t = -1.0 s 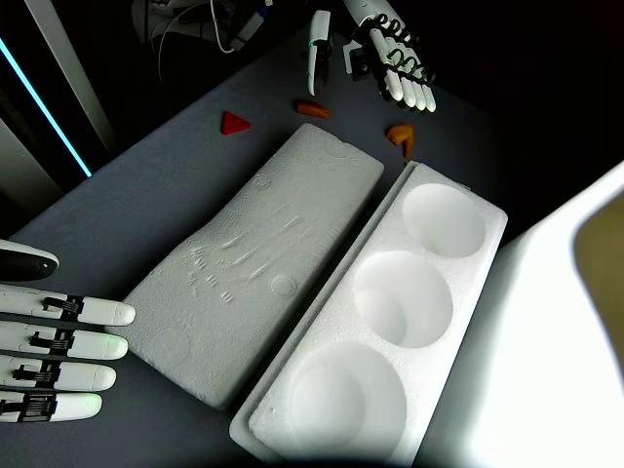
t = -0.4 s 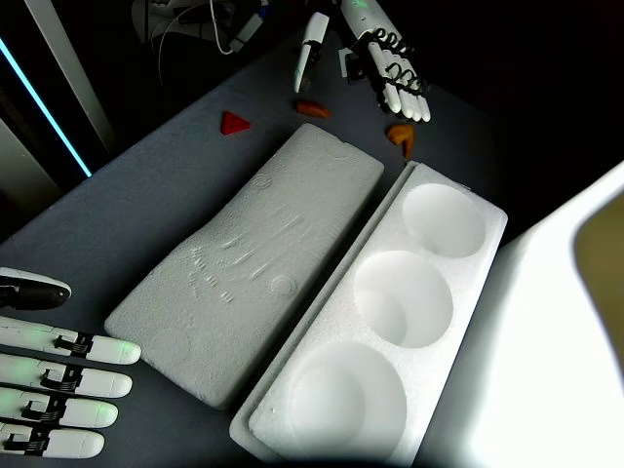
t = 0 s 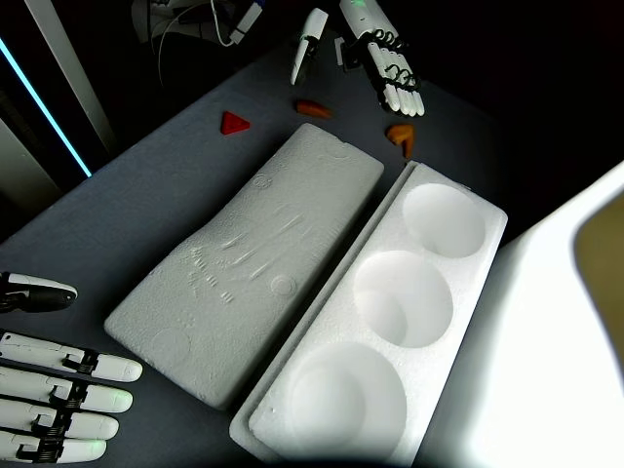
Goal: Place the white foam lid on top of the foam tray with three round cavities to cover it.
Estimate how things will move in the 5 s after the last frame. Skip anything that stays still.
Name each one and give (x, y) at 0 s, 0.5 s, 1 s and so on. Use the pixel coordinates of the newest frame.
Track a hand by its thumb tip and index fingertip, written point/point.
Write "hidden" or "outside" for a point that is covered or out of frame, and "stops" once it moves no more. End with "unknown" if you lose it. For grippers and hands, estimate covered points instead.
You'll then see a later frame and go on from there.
white foam lid: (251, 264) (251, 264) (251, 264) (251, 264) (251, 264) (251, 268) (241, 261) (228, 251) (265, 262) (302, 273) (349, 287)
left robot hand: (76, 294)/(140, 371) (81, 299)/(143, 376) (85, 313)/(146, 387) (92, 323)/(154, 393) (106, 313)/(164, 392) (117, 313)/(176, 397) (101, 297)/(158, 391) (78, 278)/(132, 382) (100, 300)/(153, 418) (123, 322)/(175, 454) (162, 351)/(214, 466)
right robot hand: (293, 84)/(396, 110) (287, 85)/(380, 119) (282, 95)/(370, 132) (287, 112)/(366, 145) (288, 121)/(366, 153) (285, 127)/(364, 159) (279, 111)/(362, 138) (272, 90)/(359, 111) (301, 93)/(401, 100) (331, 96)/(443, 89) (362, 107)/(481, 93)

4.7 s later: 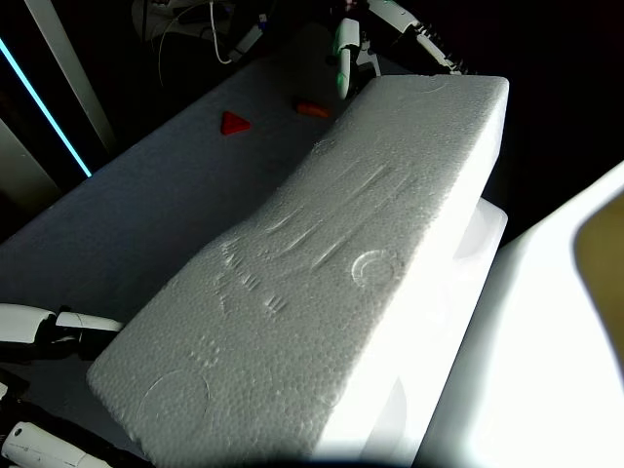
white foam lid: (317, 278) (370, 292) (386, 300) (393, 306) (399, 312) stops
left robot hand: (132, 331)/(183, 466) (183, 365)/(234, 466) (205, 376)/(253, 466) (219, 381)/(266, 466) (234, 385)/(278, 466) (238, 380)/(283, 466) (235, 380)/(281, 466) (232, 380)/(281, 466) (184, 383)/(239, 466) (136, 365)/(201, 453) (107, 293)/(185, 354)
right robot hand: (342, 97)/(460, 85) (376, 114)/(494, 98) (386, 126)/(503, 112) (390, 137)/(506, 127) (394, 148)/(509, 142) (392, 149)/(501, 145) (388, 153)/(495, 150) (383, 157)/(487, 155) (373, 148)/(469, 148) (353, 134)/(443, 134) (316, 101)/(399, 121)

